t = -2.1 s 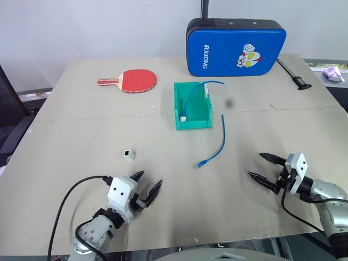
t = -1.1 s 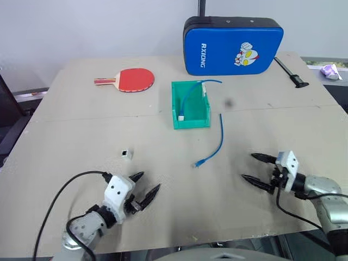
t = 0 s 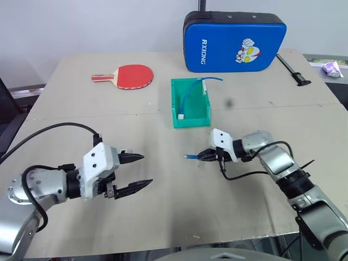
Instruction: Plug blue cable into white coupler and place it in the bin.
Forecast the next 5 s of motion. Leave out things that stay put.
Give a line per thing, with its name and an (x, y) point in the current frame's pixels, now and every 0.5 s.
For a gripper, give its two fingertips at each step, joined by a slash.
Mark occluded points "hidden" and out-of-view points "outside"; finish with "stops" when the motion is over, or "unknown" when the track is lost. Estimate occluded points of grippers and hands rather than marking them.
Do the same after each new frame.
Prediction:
blue network cable: (216, 150) (215, 148) (216, 150) (217, 148) (220, 145) (225, 141) (230, 135) (236, 130) (239, 126) (242, 115) (243, 104)
left gripper: (145, 157)/(153, 179) (151, 151)/(159, 172) (166, 143)/(170, 163) (182, 145)/(182, 159) (187, 149)/(189, 154) (194, 148)/(195, 153) (201, 147)/(203, 151) (209, 145)/(212, 149) (206, 137)/(210, 148) (163, 133)/(180, 147) (116, 149)/(144, 149)
right gripper: (197, 156)/(197, 159) (197, 143)/(197, 161) (216, 146)/(211, 170) (229, 154)/(220, 177) (228, 153)/(218, 175) (226, 150)/(217, 169) (222, 143)/(216, 156) (217, 137)/(215, 143) (216, 133)/(215, 136) (217, 125)/(215, 129) (214, 117)/(212, 122)

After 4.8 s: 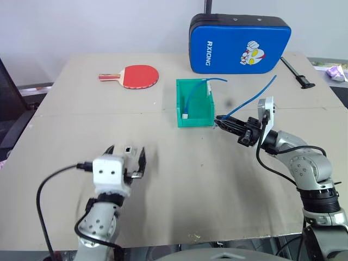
blue network cable: (245, 103) (241, 104) (231, 98) (220, 92) (216, 90) (208, 95) (208, 94) (207, 95) (202, 96) (196, 97) (202, 88)
white cable coupler: (130, 152) (130, 152) (148, 138) (165, 125) (171, 121) (169, 126) (171, 128) (173, 131) (173, 132) (173, 134) (179, 128)
left gripper: (114, 145)/(144, 147) (118, 154)/(144, 152) (139, 139)/(158, 139) (161, 124)/(171, 126) (169, 119)/(176, 122) (167, 124)/(175, 128) (168, 125)/(176, 129) (170, 127)/(177, 131) (171, 130)/(178, 133) (171, 131)/(178, 135) (168, 120)/(186, 131)
right gripper: (216, 116)/(214, 121) (210, 119)/(208, 123) (196, 113)/(193, 118) (181, 107)/(178, 112) (173, 107)/(171, 112) (169, 116)/(167, 121) (170, 115)/(168, 121) (172, 118)/(170, 123) (172, 121)/(170, 126) (171, 123)/(169, 127) (177, 114)/(175, 119)

